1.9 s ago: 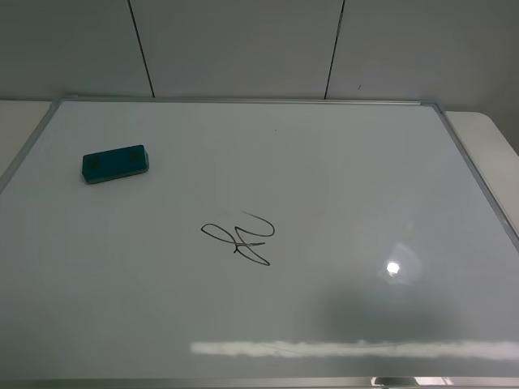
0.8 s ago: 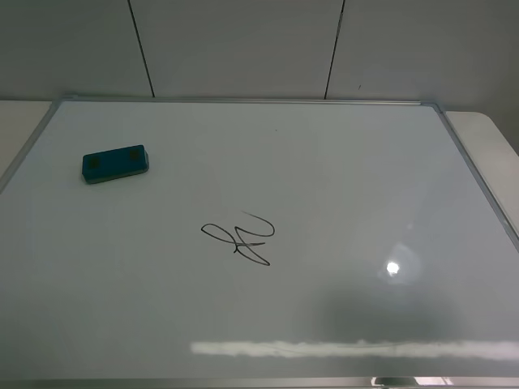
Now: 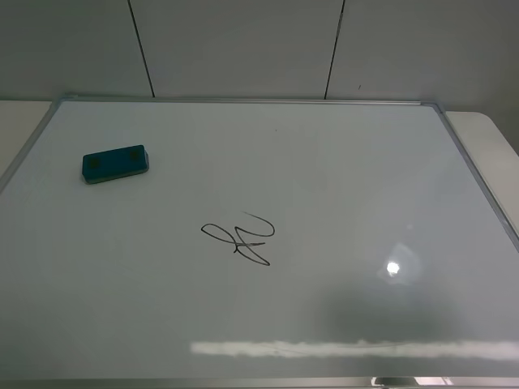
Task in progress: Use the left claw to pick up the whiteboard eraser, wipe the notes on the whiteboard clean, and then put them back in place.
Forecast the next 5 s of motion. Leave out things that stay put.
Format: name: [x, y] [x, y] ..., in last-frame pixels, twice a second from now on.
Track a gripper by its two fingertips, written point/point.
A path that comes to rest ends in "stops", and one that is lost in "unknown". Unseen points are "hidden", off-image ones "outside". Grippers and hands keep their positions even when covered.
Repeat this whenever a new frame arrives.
teal whiteboard eraser: [115, 164] [115, 164] [115, 164] [115, 164] [115, 164] [115, 164] [115, 164] [115, 165] [111, 152] [138, 150] [213, 215]
black robot gripper: outside outside [58, 161]/[40, 106] [97, 167]/[88, 122] [106, 174]/[100, 134] [116, 181]/[112, 146] [119, 181]/[115, 146] [120, 178]/[115, 150] [119, 161]/[111, 140] [152, 156]/[136, 139] [232, 229]/[210, 205]

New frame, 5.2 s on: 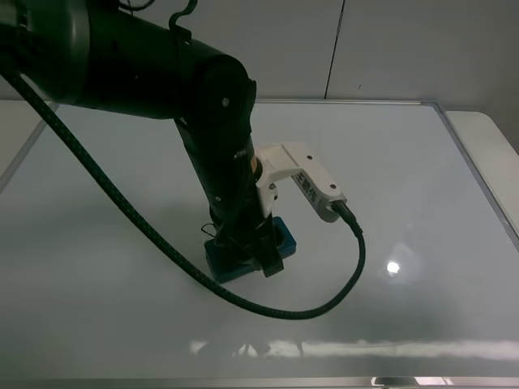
teal whiteboard eraser: [250, 250] [234, 228] [219, 206] [206, 189] [219, 215] [235, 248] [192, 230] [139, 208] [109, 202] [107, 194] [110, 191]
black robot gripper: [271, 267]/[247, 239] [255, 242]/[232, 217] [240, 217]/[217, 196] [227, 196]/[204, 178] [238, 231]/[214, 208] [252, 275]/[228, 244] [212, 248]/[186, 223] [162, 215]/[134, 200] [132, 204]/[103, 193] [129, 195]/[99, 186] [140, 187]/[105, 179]

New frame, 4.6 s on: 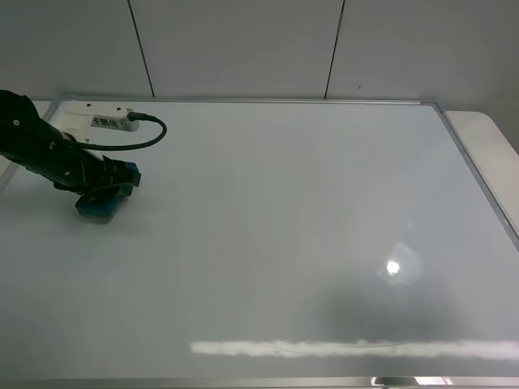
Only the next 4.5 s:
black robot gripper: [130, 192]/[100, 183] [142, 186]/[107, 178] [141, 164]/[121, 167] [82, 105]/[44, 113] outside outside outside outside outside outside

